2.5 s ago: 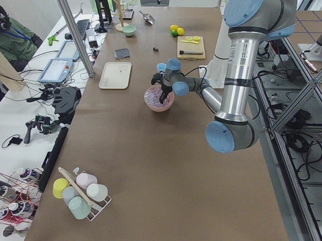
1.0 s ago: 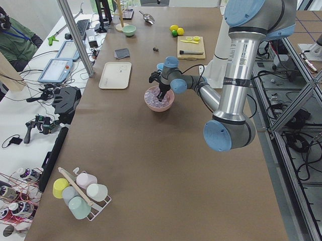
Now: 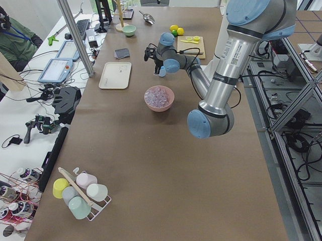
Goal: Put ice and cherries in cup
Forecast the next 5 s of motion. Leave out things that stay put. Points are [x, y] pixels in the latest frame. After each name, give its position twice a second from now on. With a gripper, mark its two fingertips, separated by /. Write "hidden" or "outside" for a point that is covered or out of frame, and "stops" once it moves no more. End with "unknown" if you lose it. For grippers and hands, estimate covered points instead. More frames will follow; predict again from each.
clear ice cube: [156, 74] [158, 71] [161, 68] [163, 66] hidden hidden hidden hidden hidden hidden hidden
robot's left gripper: [156, 75]/[157, 72] [159, 66]/[159, 63] [161, 64]/[161, 61] [163, 65]/[162, 62] [164, 67]/[165, 57] [164, 72]/[166, 63] [155, 94]/[160, 85] [146, 141]/[154, 129] [152, 174]/[160, 157] [157, 177]/[165, 160] [154, 177]/[163, 159]
robot's right gripper: [158, 5]/[158, 2] [158, 5]/[158, 2] [158, 5]/[158, 2] [158, 5]/[158, 2] [158, 4]/[157, 2] [157, 10]/[157, 7] [154, 21]/[155, 18] [152, 30]/[154, 26] [155, 35]/[156, 30] [158, 41]/[159, 36] [158, 46]/[160, 41]

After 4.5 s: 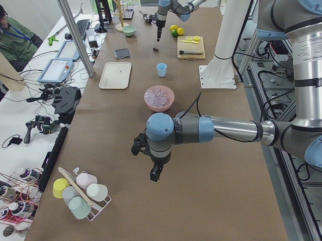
dark cherries: [155, 49] [155, 49] [155, 49] [155, 49] [155, 49] [155, 49] [154, 49] [154, 56] [157, 60] [159, 63] [162, 66]
robot's right gripper: [158, 42]/[159, 37] [159, 46]/[160, 42] [159, 48]/[160, 45] [157, 49]/[158, 46] [156, 50]/[158, 47] [157, 48]/[157, 48] [155, 48]/[155, 48] [156, 54]/[156, 54] [160, 60]/[160, 59] [163, 62]/[163, 62] [164, 64]/[164, 61]

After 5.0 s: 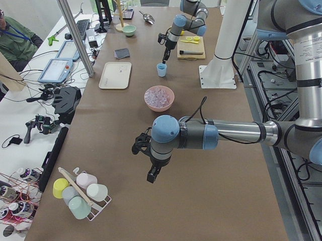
robot's left gripper: [153, 179]/[162, 161] [153, 179]/[162, 161] [157, 180]/[162, 161] [158, 180]/[161, 160] [159, 182]/[162, 162] [160, 179]/[163, 160] stops
robot's right gripper: [164, 64]/[164, 62] [164, 62]/[164, 57] [155, 51]/[157, 45] [151, 28]/[151, 22] [158, 11]/[158, 5] [163, 5]/outside outside outside outside stops

